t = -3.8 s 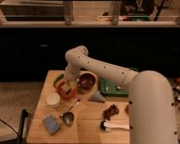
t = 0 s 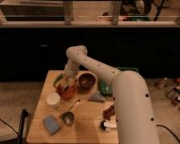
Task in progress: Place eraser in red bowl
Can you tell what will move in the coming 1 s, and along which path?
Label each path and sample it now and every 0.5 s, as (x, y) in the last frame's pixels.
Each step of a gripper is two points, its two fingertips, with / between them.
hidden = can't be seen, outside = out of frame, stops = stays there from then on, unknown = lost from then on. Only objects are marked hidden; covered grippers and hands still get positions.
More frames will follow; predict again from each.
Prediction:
eraser: (65, 85) (65, 85) (66, 88)
robot's right gripper: (67, 84)/(65, 82) (71, 88)/(62, 78) (72, 89)/(61, 77)

